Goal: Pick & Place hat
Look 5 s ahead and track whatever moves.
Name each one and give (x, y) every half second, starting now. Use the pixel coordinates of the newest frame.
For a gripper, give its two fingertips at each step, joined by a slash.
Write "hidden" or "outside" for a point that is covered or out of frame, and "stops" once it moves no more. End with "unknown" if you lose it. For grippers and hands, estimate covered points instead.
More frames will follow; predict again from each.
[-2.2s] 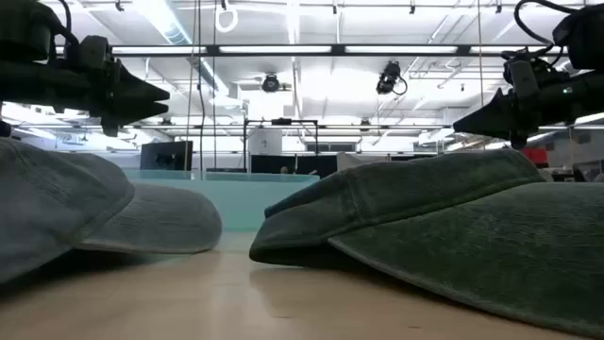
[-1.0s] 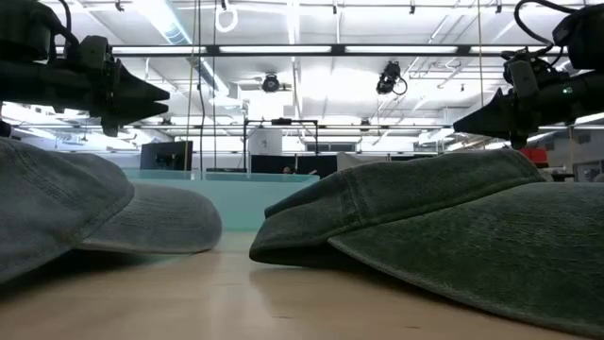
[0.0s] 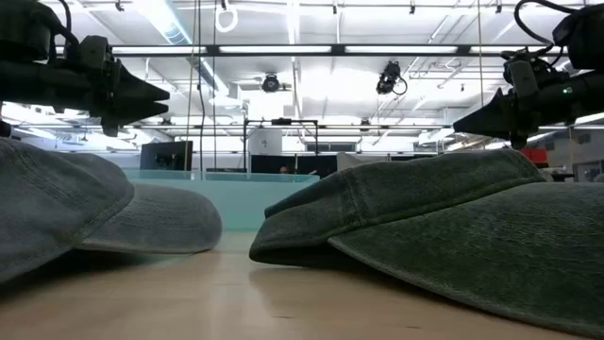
robot's left gripper: (168, 110)/(169, 99) (168, 110)/(169, 99) (168, 111)/(169, 97) (167, 116)/(170, 100) (170, 95)/(170, 79) (188, 17)/outside (224, 12)/outside (231, 26)/(227, 11) (230, 31)/(226, 15) (230, 31)/(226, 16) (233, 25)/(229, 9)
robot's right gripper: (453, 127)/(453, 127) (453, 127)/(453, 127) (453, 127)/(453, 127) (453, 127)/(453, 127) (453, 125)/(453, 125) (457, 0)/(450, 15) (487, 68)/(472, 83) outside outside outside (492, 58)/(492, 58)

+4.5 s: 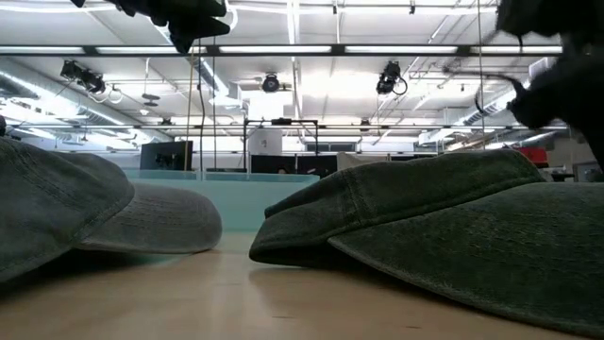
dark green cap: hidden (466, 100) hidden hidden hidden hidden hidden hidden hidden (486, 196) (486, 196)
robot's right gripper: outside (492, 58)/(492, 58) (417, 122)/(417, 122) (445, 184)/(445, 184) (464, 187)/(469, 185) (472, 129)/(477, 135) (418, 107)/(410, 115) (432, 30)/(411, 53) (540, 156)/(465, 168) (463, 153)/(423, 156) (500, 214)/(465, 211)

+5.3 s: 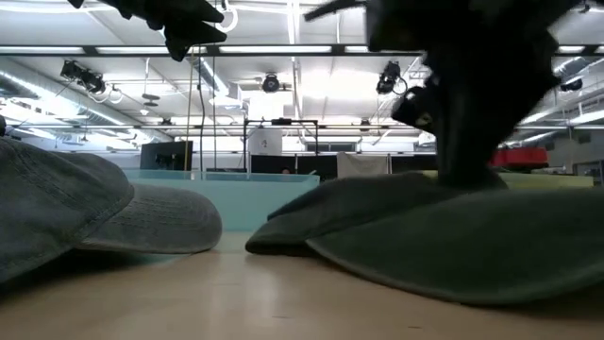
dark green cap: (442, 238) (392, 42) (428, 103) (465, 163) (472, 174) stops
grey cap: (71, 208) (71, 208) (71, 208) (71, 208) (71, 208) (71, 208) (71, 208) (71, 208) (81, 210) (91, 212) (100, 214)
robot's left gripper: (226, 39)/(223, 22) (226, 39)/(223, 22) (226, 40)/(222, 23) (225, 40)/(222, 23) (225, 40)/(222, 23) (206, 26)/(197, 6) (27, 91)/(32, 73) outside outside outside (1, 170)/(13, 167)
robot's right gripper: (455, 182)/(453, 183) (369, 18)/(369, 18) (417, 60)/(418, 60) (419, 169)/(419, 169) (419, 167)/(425, 167) (385, 79)/(394, 84) (372, 72)/(380, 77) (379, 89)/(386, 92) (384, 99)/(392, 101) stops

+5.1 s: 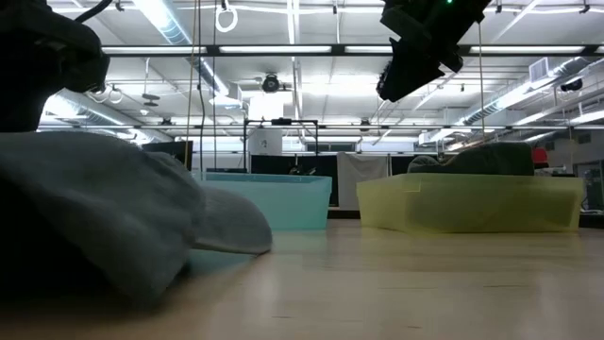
dark green cap: hidden hidden hidden hidden (195, 36) (242, 77) (317, 97) (318, 104) (312, 116) (323, 115) (396, 100)
robot's left gripper: (2, 170)/(19, 166) (34, 157)/(65, 146) (9, 180)/(46, 173) outside (102, 23)/(101, 23) (206, 88)/(205, 88) (278, 91)/(277, 92) (278, 94)/(277, 95) (279, 99)/(278, 100) (293, 96)/(292, 97) (351, 74)/(350, 75)
robot's right gripper: (382, 97)/(390, 99) (381, 97)/(389, 99) (377, 93)/(385, 96) (376, 93)/(384, 95) (375, 92)/(380, 93) (345, 47)/(346, 51) (331, 45)/(328, 48) (333, 96)/(330, 98) (330, 135)/(331, 136) (341, 117)/(341, 117) (422, 35)/(422, 35)

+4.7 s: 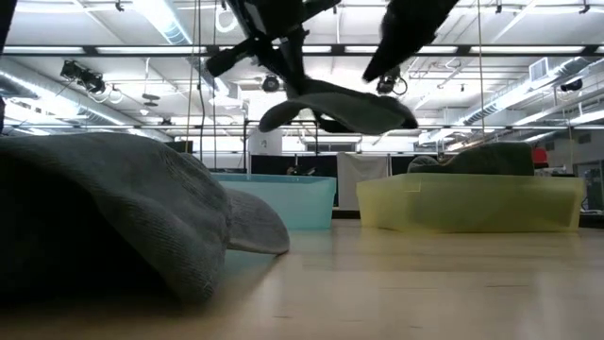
dark green cap: (338, 108) (434, 95) (432, 105) (430, 115) (431, 121) (433, 118) (433, 109) (438, 106) (441, 117) (434, 118) (449, 133)
robot's left gripper: (304, 94)/(303, 95) (383, 92)/(382, 92) (403, 133)/(402, 134) (393, 100)/(393, 101) (375, 115)/(374, 115) (384, 94)/(383, 95) (378, 88)/(377, 89) (383, 72)/(382, 73) (384, 91)/(376, 103) (388, 91)/(380, 108) (392, 86)/(386, 103)
robot's right gripper: (365, 79)/(365, 79) (435, 15)/(435, 15) (436, 21)/(436, 21) (441, 68)/(441, 71) (449, 82)/(449, 82) (441, 90)/(443, 92) (413, 61)/(412, 72) (414, 74)/(415, 75) (418, 84)/(418, 85) (412, 76)/(413, 76) (436, 101)/(437, 100)

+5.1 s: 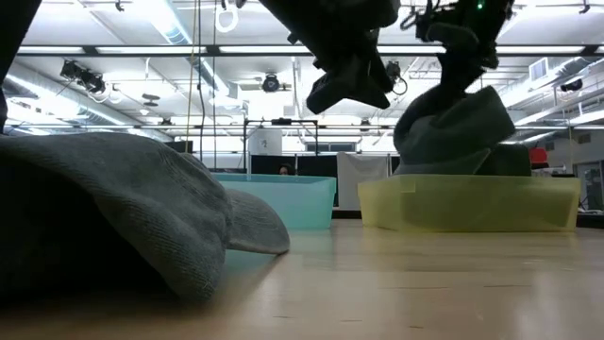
dark green cap: (470, 175) (470, 175) (470, 175) (471, 178) (472, 189) (493, 186) (498, 185) stops
grey cap: (113, 217) (113, 217) (113, 217) (113, 217) (113, 217) (113, 217) (113, 217) (113, 217) (116, 219) (123, 102) (193, 63)
dark green cap: (479, 204) (479, 204) (479, 204) (479, 204) (479, 206) (496, 206) stops
dark green cap: (454, 138) (455, 139) (455, 139) (465, 150) (471, 173) (488, 160) (493, 156) stops
yellow plastic bin: (469, 203) (469, 203) (469, 203) (469, 203) (469, 203) (485, 203) stops
robot's left gripper: (389, 89)/(385, 105) (371, 99)/(372, 108) (284, 50)/(286, 53) (229, 18)/(230, 19) (230, 24)/(232, 25) (232, 24)/(233, 25) (201, 18)/(194, 4) (151, 118)/(124, 117) (152, 189)/(128, 197) (159, 127)/(158, 127) (215, 50)/(214, 50)
robot's right gripper: (438, 108)/(439, 108) (461, 129)/(464, 129) (462, 56)/(467, 62) (411, 139)/(412, 139) (451, 205)/(451, 205) (433, 135)/(434, 135) (399, 85)/(401, 90) (403, 87)/(405, 92) (395, 80)/(397, 85) stops

